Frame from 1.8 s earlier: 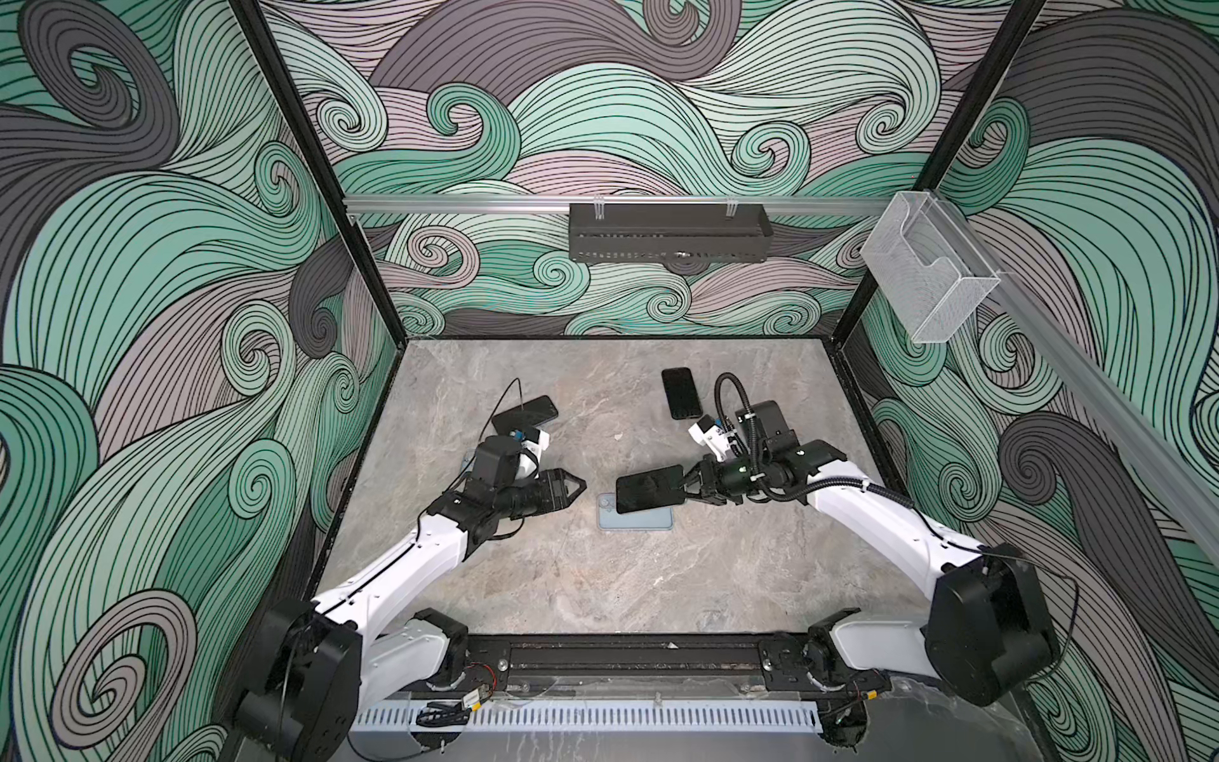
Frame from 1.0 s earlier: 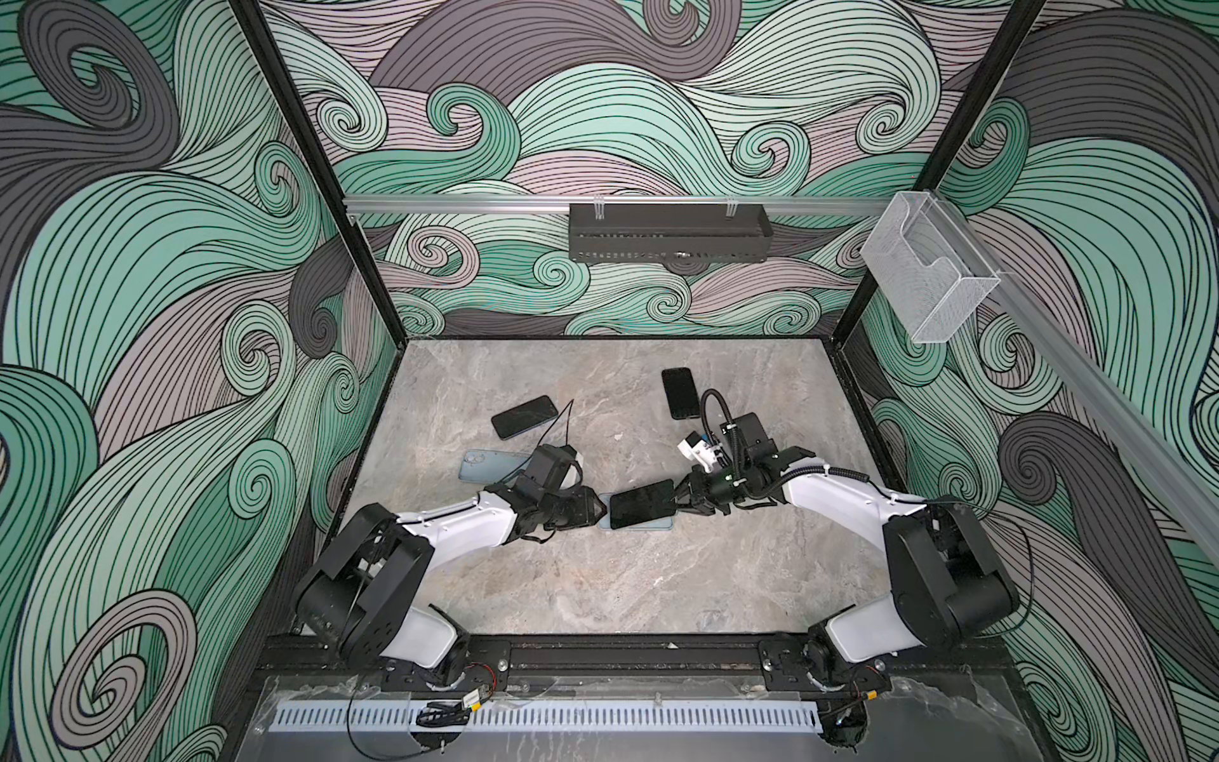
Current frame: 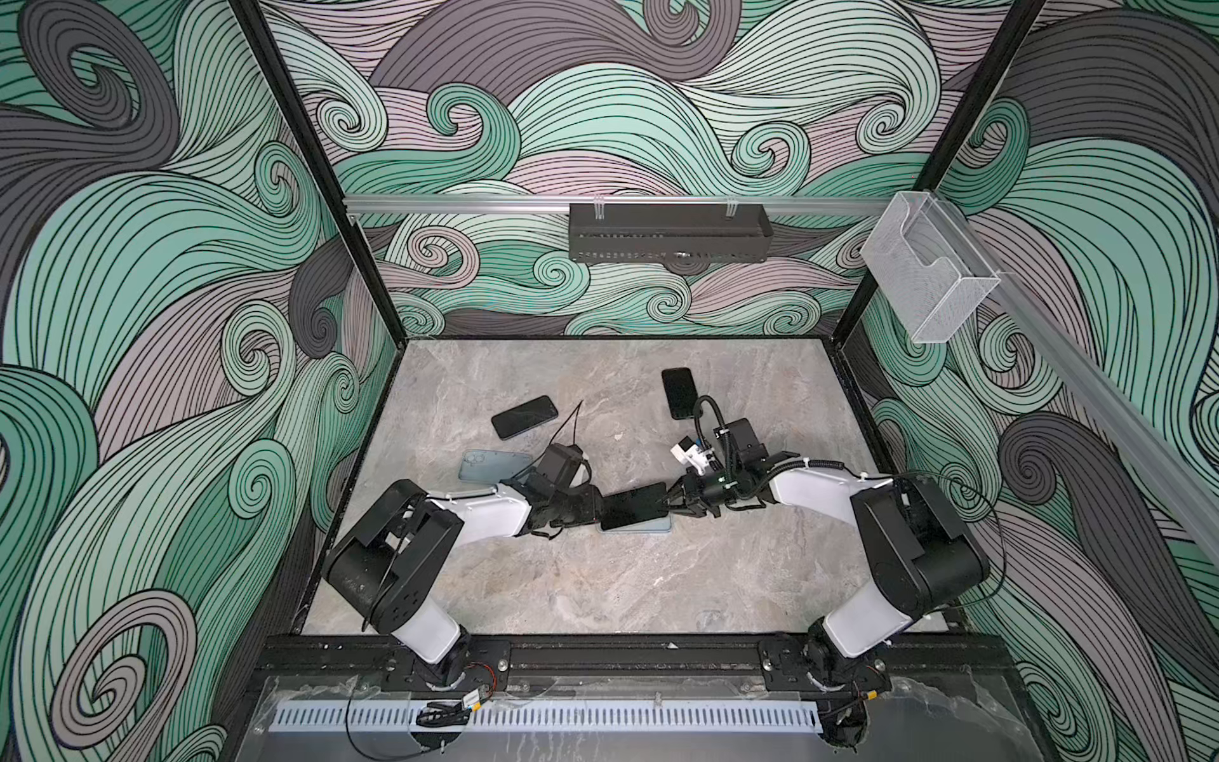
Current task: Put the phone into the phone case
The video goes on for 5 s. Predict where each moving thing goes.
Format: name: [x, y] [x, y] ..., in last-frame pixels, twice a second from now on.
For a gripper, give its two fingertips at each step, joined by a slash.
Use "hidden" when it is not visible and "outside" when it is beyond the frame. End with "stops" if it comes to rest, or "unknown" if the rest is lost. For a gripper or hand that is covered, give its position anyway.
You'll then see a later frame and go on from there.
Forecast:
robot's left gripper: [594, 512]/[609, 510] [597, 511]/[609, 510] [600, 514]/[609, 512] [602, 521]/[611, 520] [602, 528]/[610, 526] [596, 532]/[607, 530] stops
robot's right gripper: [656, 507]/[658, 508] [655, 508]/[656, 510] [660, 518]/[666, 521] [667, 518]/[678, 520] [667, 525]/[677, 526] [667, 524]/[680, 523] [674, 526]/[684, 524] [672, 533]/[678, 532] stops

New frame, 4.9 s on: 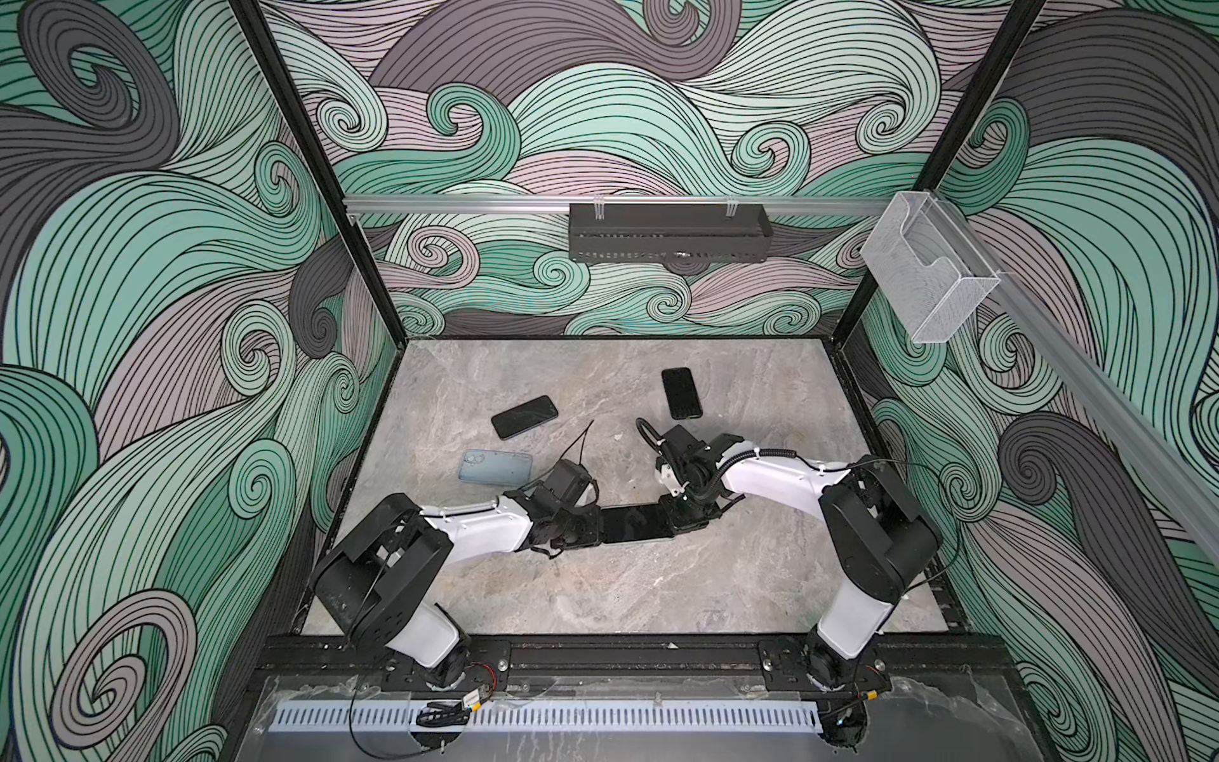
robot's left gripper: [599, 537]/[608, 536] [598, 537]/[606, 535] [588, 534]/[602, 532] [593, 517]/[608, 515] [595, 521]/[607, 520] [597, 522]/[607, 521] [598, 523]/[608, 522] [598, 522]/[608, 521] [598, 522]/[608, 520] [592, 519]/[604, 517] [560, 515]/[591, 507]
robot's right gripper: [673, 536]/[678, 535] [672, 536]/[678, 534] [664, 523]/[673, 520] [666, 504]/[674, 502] [668, 507]/[675, 505] [666, 509]/[672, 507] [668, 510]/[672, 509] [668, 512]/[672, 511] [669, 514]/[673, 513] [663, 517]/[676, 511] [642, 520]/[668, 484]

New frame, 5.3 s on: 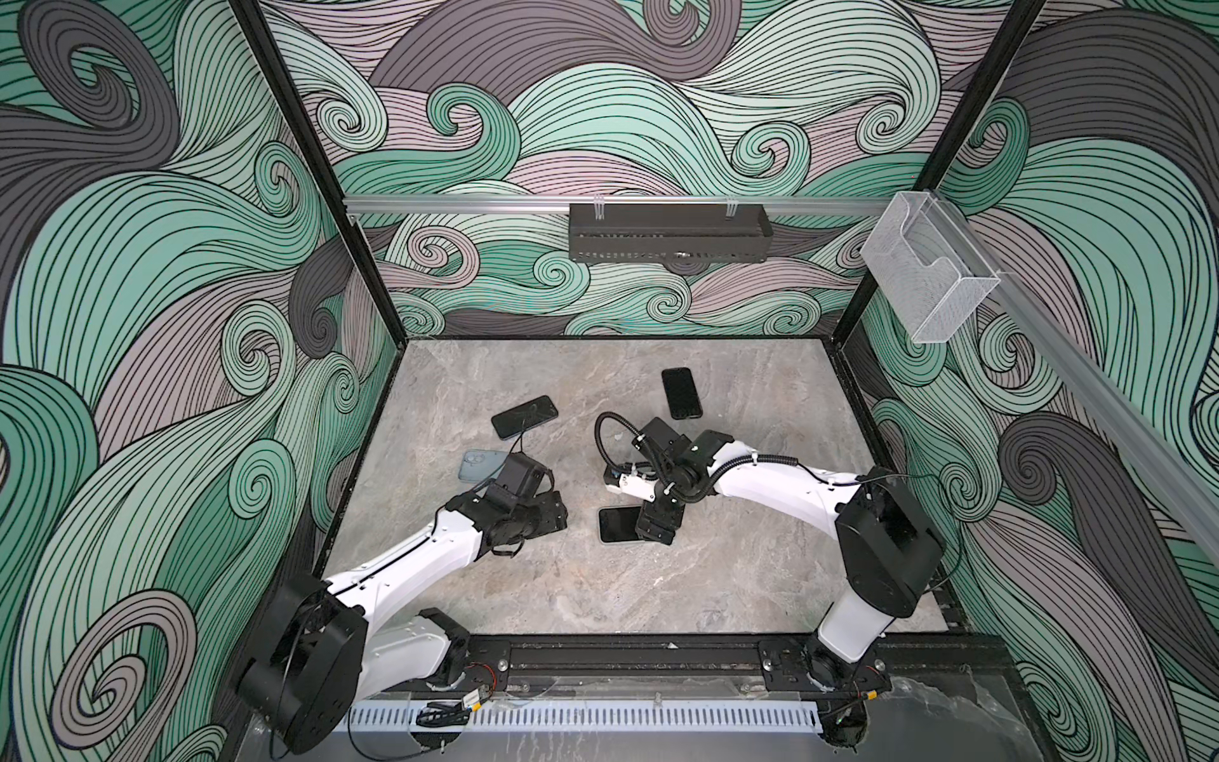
black phone: [636, 524] [636, 524] [637, 522] [638, 520] [636, 520] [651, 495] [684, 450] [706, 416] [720, 394] stops
light blue phone case: [636, 524] [636, 524] [637, 522] [638, 520] [636, 520] [651, 495] [684, 450] [706, 416] [720, 394] stops
robot's left gripper: [533, 523]/[566, 513] [496, 542]/[538, 524] [489, 546]/[531, 527] [489, 547]/[531, 528] [488, 547]/[531, 529] [488, 546]/[531, 528] [493, 538]/[536, 523] stops
robot's right gripper: [644, 536]/[656, 492] [638, 538]/[641, 494] [642, 546]/[643, 504] [640, 540]/[643, 499] [638, 536]/[645, 503] [645, 507]/[665, 483] [673, 458]/[701, 444] [697, 410]/[727, 404] [706, 393]/[735, 390] [708, 380]/[736, 379] [709, 389]/[737, 389]

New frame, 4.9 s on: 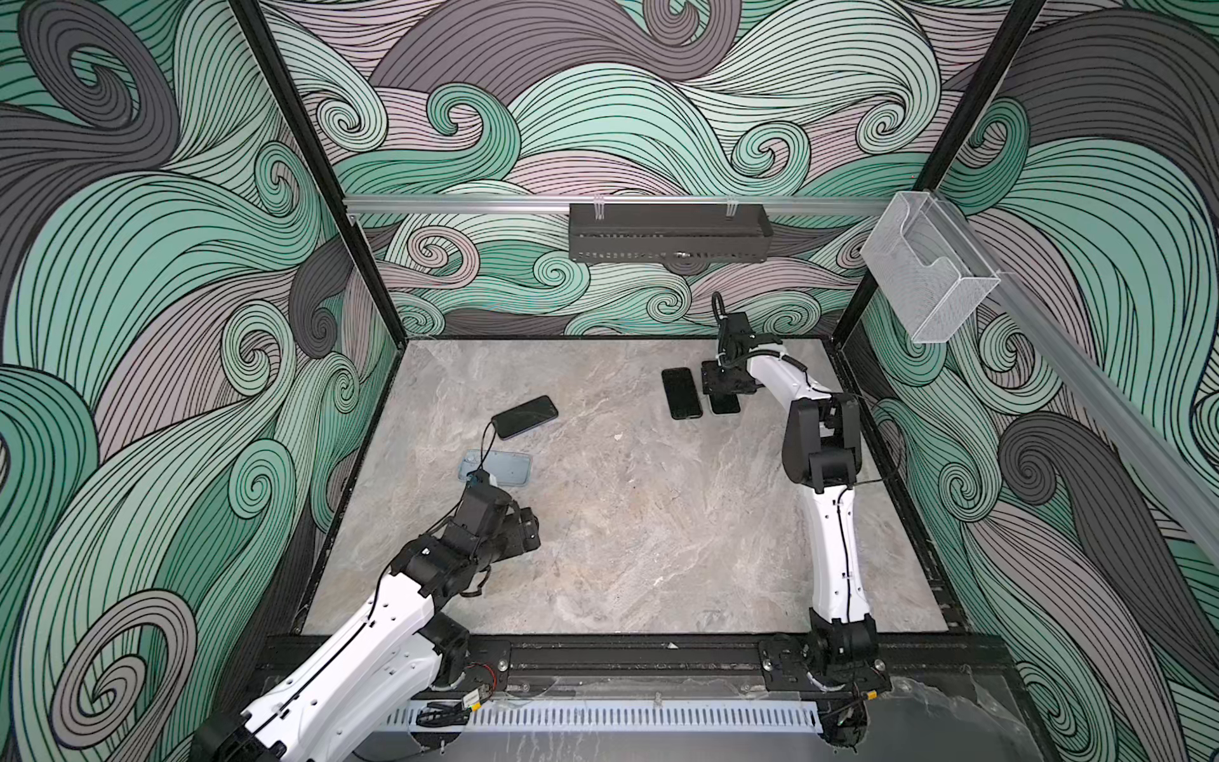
light blue phone case: [495, 467] [495, 467] [495, 467] [495, 467] [495, 467] [495, 467] [495, 467] [509, 467] [531, 468] [552, 475] [571, 492]
robot's left gripper: [492, 535]/[536, 522] [493, 534]/[537, 519] [490, 535]/[534, 518] [473, 502]/[515, 480] [444, 471]/[473, 455] [449, 470]/[472, 455] [454, 471]/[471, 462] [462, 473]/[471, 467] [484, 471]/[486, 471] [530, 480]/[531, 480] [554, 516]/[555, 516]
robot's right gripper: [709, 388]/[737, 388] [708, 390]/[736, 391] [706, 390]/[738, 392] [716, 381]/[750, 383] [714, 424]/[746, 424] [700, 456]/[731, 448] [699, 456]/[731, 448] [700, 455]/[732, 448] [703, 454]/[736, 446] [716, 454]/[754, 448] [719, 459]/[756, 454]

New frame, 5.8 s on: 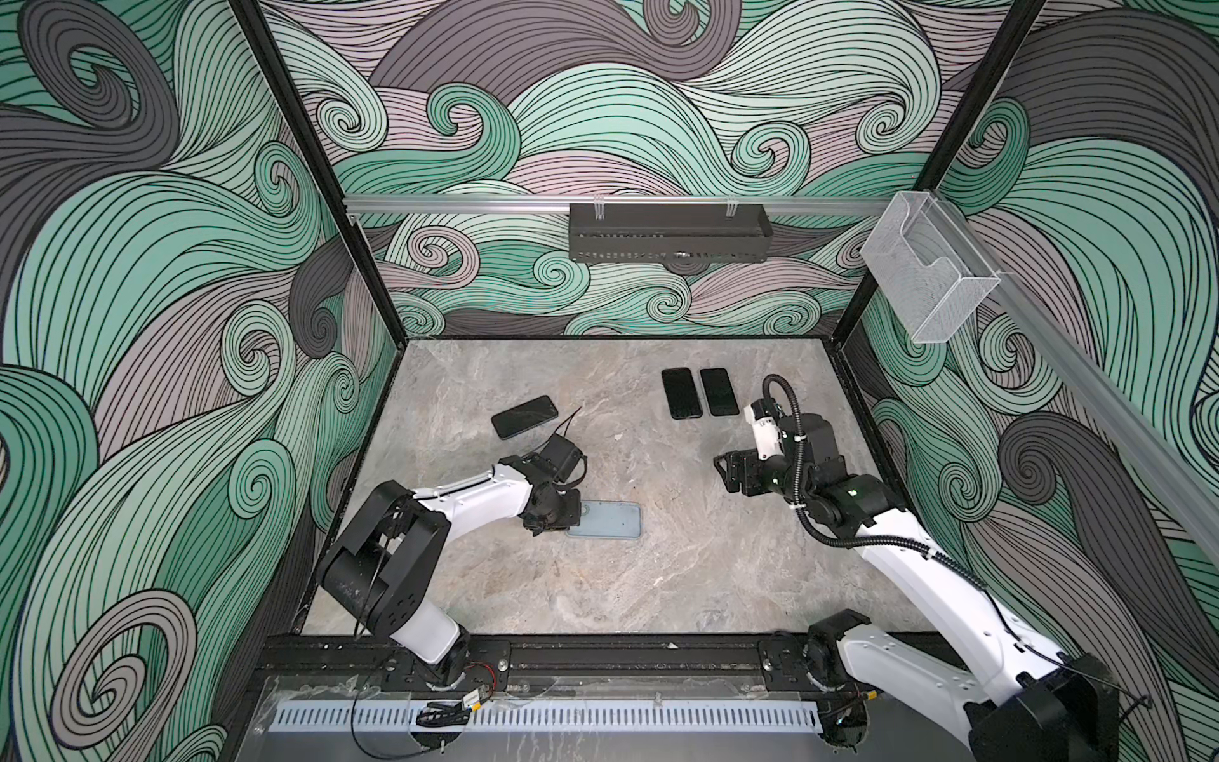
black phone: [524, 415] [524, 415] hidden [524, 415] [524, 415] [524, 416] [524, 418] [526, 423] [529, 428] [545, 429] [564, 429]
robot's left gripper: [565, 523]/[570, 523] [564, 525]/[583, 524] [532, 454]/[572, 462] [507, 424]/[542, 443] [499, 397]/[532, 414] [506, 404]/[535, 424] [510, 411]/[537, 431] [513, 417]/[535, 435] [517, 424]/[536, 441] [528, 431]/[547, 450] [549, 418]/[570, 439]

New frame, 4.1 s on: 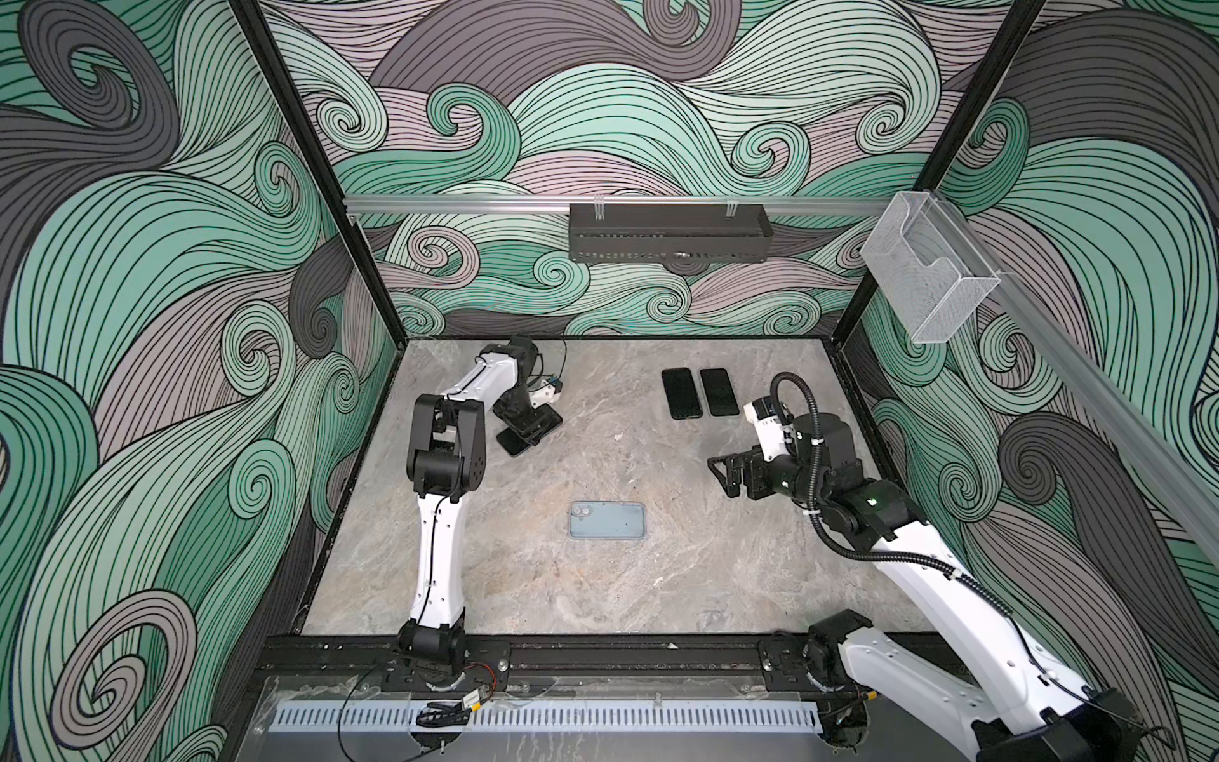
black phone: [530, 429] [549, 429] [568, 429] [604, 441] [624, 450] [633, 457] [642, 465] [651, 470] [661, 476] [662, 490] [647, 495]
robot's left gripper: [517, 426]/[537, 443] [531, 429]/[551, 448] [555, 421]/[575, 442] [593, 431]/[612, 457] [617, 448]/[635, 478] [626, 451]/[642, 483] [626, 449]/[641, 483] [625, 456]/[645, 489] [584, 472]/[621, 495] [542, 500]/[582, 499] [540, 520]/[572, 514]
robot's right gripper: [709, 463]/[751, 451] [705, 463]/[744, 453] [692, 465]/[726, 459] [669, 456]/[691, 456] [659, 448]/[672, 451] [658, 447]/[665, 450] [661, 447]/[662, 448] [666, 451]/[667, 452] [681, 461]/[683, 461] [680, 478]/[682, 479] [662, 483]/[664, 483]

